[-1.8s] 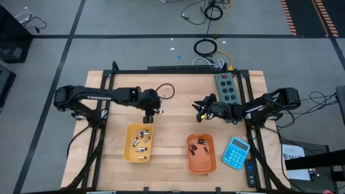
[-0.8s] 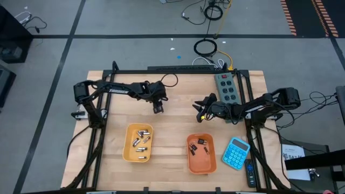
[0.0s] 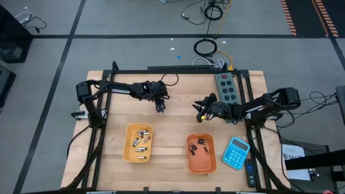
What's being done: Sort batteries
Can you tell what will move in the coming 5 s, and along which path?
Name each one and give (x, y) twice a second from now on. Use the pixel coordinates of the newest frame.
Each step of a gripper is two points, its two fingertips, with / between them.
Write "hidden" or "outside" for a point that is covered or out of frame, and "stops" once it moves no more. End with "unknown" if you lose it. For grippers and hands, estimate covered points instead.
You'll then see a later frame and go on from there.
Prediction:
robot's left gripper: (161, 95)/(163, 100) (162, 99)/(162, 100) (160, 118)/(160, 119) (142, 137)/(142, 138) (138, 139)/(137, 140) (137, 139)/(137, 140) (137, 138)/(137, 141) (137, 139)/(137, 141) (150, 129)/(149, 132) (158, 109)/(158, 114) (159, 96)/(161, 101)

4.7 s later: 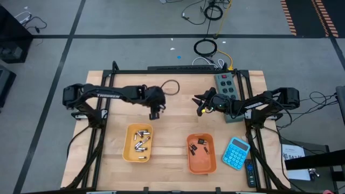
robot's left gripper: (160, 103)/(161, 109) (161, 95)/(162, 101) (163, 92)/(166, 99) (166, 90)/(168, 96) (166, 95)/(166, 95) (165, 97)/(165, 97) (168, 114)/(168, 123) (169, 108)/(169, 115) (168, 108)/(168, 116) (167, 113)/(167, 113) (165, 111)/(165, 112)

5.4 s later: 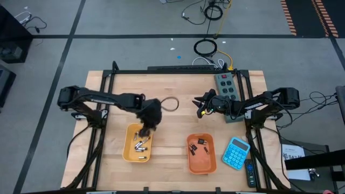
robot's left gripper: (156, 127)/(156, 128) (141, 134)/(141, 135) (142, 133)/(142, 136) (151, 125)/(150, 129) (155, 114)/(155, 119) (156, 105)/(157, 113) (155, 107)/(156, 114) (155, 111)/(155, 112) (159, 114)/(159, 115) (149, 135)/(149, 135) (141, 130)/(141, 134)

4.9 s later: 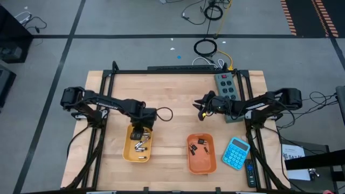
robot's left gripper: (142, 130)/(141, 133) (142, 128)/(141, 133) (145, 124)/(144, 130) (146, 118)/(146, 122) (145, 118)/(145, 120) (143, 115)/(143, 116) (137, 110)/(137, 111) (139, 113)/(139, 114) stops
robot's right gripper: (193, 104)/(194, 101) (196, 117)/(197, 114) (200, 124)/(200, 122) (210, 114)/(210, 114) stops

